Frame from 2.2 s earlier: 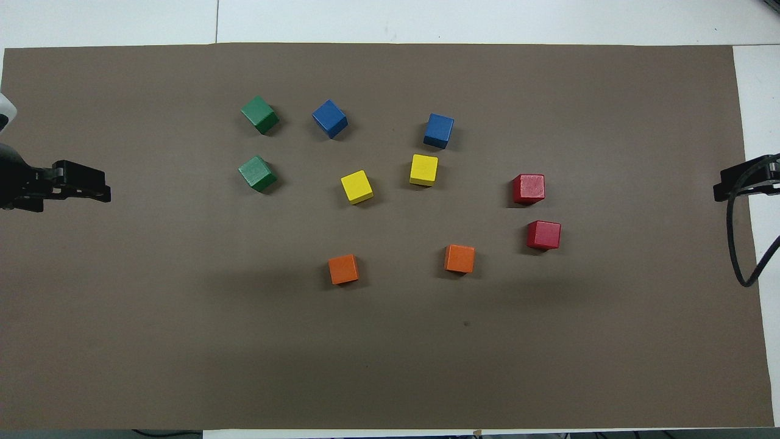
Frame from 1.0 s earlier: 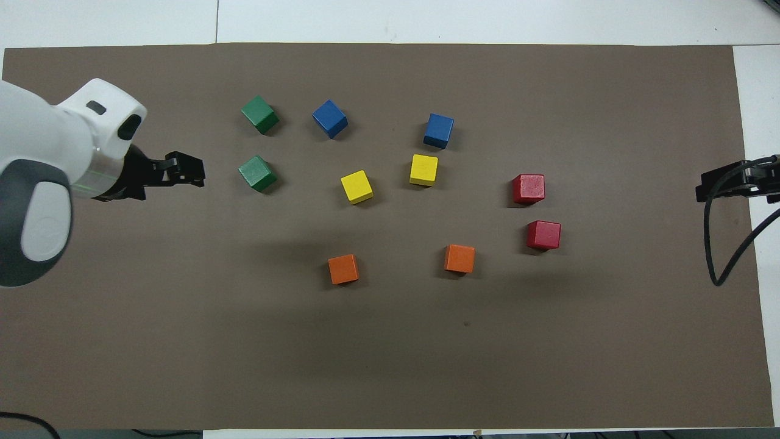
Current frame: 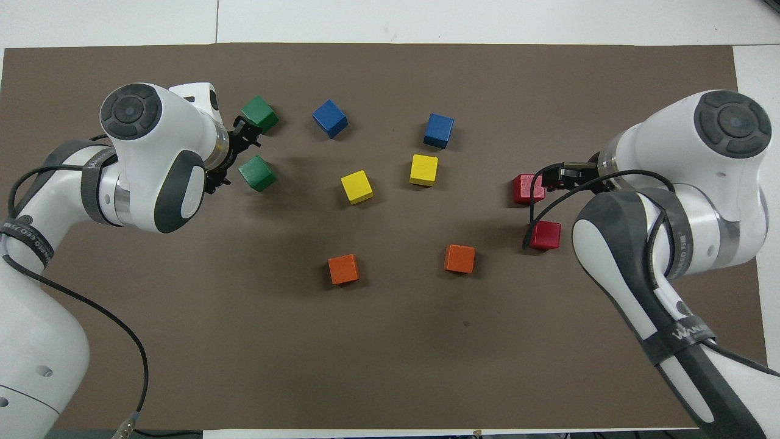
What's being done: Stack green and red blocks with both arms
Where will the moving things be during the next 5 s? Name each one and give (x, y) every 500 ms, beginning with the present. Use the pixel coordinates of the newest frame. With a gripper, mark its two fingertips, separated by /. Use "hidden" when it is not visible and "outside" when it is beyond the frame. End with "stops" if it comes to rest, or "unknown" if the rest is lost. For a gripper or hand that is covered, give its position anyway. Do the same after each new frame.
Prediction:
green block: (257, 173) (257, 173) (260, 174) (249, 173) (186, 172) (119, 177) (89, 189) (96, 191) stops
red block: (544, 235) (544, 235) (544, 235) (544, 235) (544, 235) (544, 235) (556, 217) (617, 192) (660, 186) (651, 199) (651, 204)
robot's left gripper: (253, 142)/(226, 177) (259, 140)/(235, 175) (271, 147)/(247, 180) (265, 156)/(250, 174) (243, 153)/(224, 169) (125, 165)/(98, 172) (105, 183)/(80, 186) (110, 183)/(85, 185) (115, 184)/(73, 184) (157, 131)/(111, 144) (244, 113)/(208, 140)
robot's right gripper: (602, 190)/(552, 185) (571, 209)/(525, 205) (563, 219)/(519, 216) (564, 228)/(520, 223) (565, 237)/(522, 231) (564, 242)/(523, 236) (558, 228)/(533, 224) (648, 185)/(619, 185) (677, 190)/(650, 192) (662, 203)/(636, 205) (662, 209)/(637, 210)

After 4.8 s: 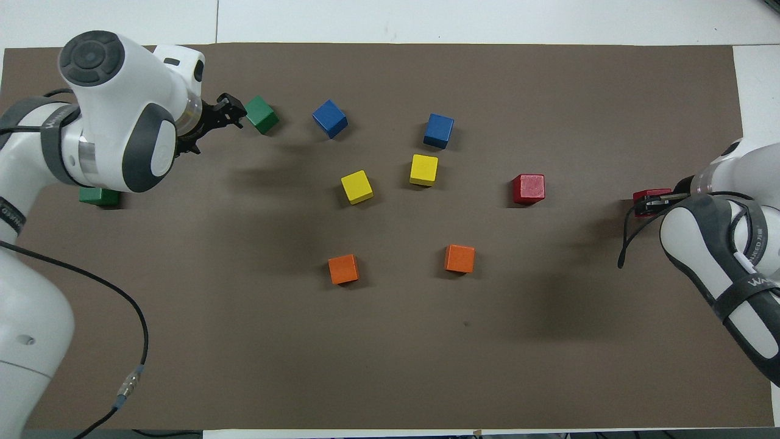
green block: (260, 115) (260, 115) (260, 115) (260, 115) (260, 115) (254, 118) (141, 123) (88, 159) (69, 177) (75, 178) (84, 183)
robot's left gripper: (235, 122)/(196, 147) (250, 98)/(220, 130) (258, 88)/(234, 123) (263, 86)/(240, 120) (262, 99)/(247, 119) (256, 102)/(241, 121) (150, 112)/(122, 122) (73, 160)/(44, 159) (89, 172)/(61, 169) (92, 167)/(65, 168) (99, 172)/(73, 173)
robot's right gripper: (664, 207)/(638, 208) (660, 209)/(635, 210) (658, 208)/(633, 209) (657, 208)/(632, 209) (669, 207)/(627, 209) (693, 181)/(644, 185) (589, 173)/(539, 171) (575, 176)/(529, 172) (565, 182)/(521, 176) (555, 195)/(513, 190) (552, 200)/(511, 198)

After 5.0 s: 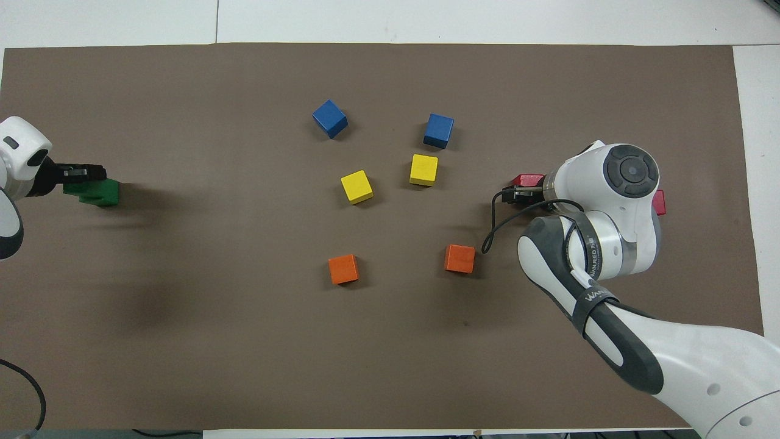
red block: (528, 188) (537, 186) (616, 173) (660, 173) (667, 181) (667, 186) (663, 190) (663, 197) stops
robot's left gripper: (100, 172)/(74, 174) (101, 171)/(75, 174) (99, 170)/(73, 173) (95, 169)/(69, 172) (93, 170)/(66, 172) (97, 170)/(52, 171) (81, 158)/(34, 159) (69, 149)/(14, 150) (72, 172)/(11, 176) (71, 190)/(7, 192) (74, 202)/(8, 204)
robot's right gripper: (551, 200)/(511, 198) (548, 198)/(524, 197) (632, 183)/(604, 185) (673, 190)/(645, 192) (678, 195)/(650, 196) (678, 197)/(651, 198) (674, 201)/(647, 201) (672, 211)/(646, 211) stops

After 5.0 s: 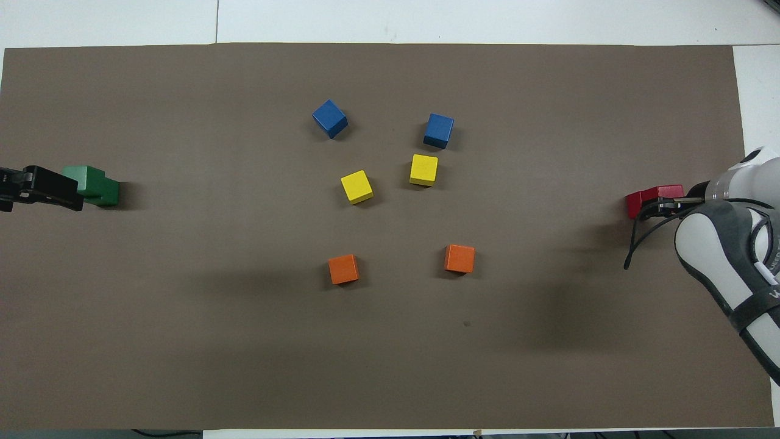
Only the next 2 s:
robot's left gripper: (74, 203)/(8, 204) (77, 213)/(11, 215) (83, 213)/(18, 215) stops
robot's right gripper: (679, 213)/(644, 211) (685, 212)/(640, 210) (690, 195)/(641, 192) (722, 187)/(666, 185) outside/(722, 178)

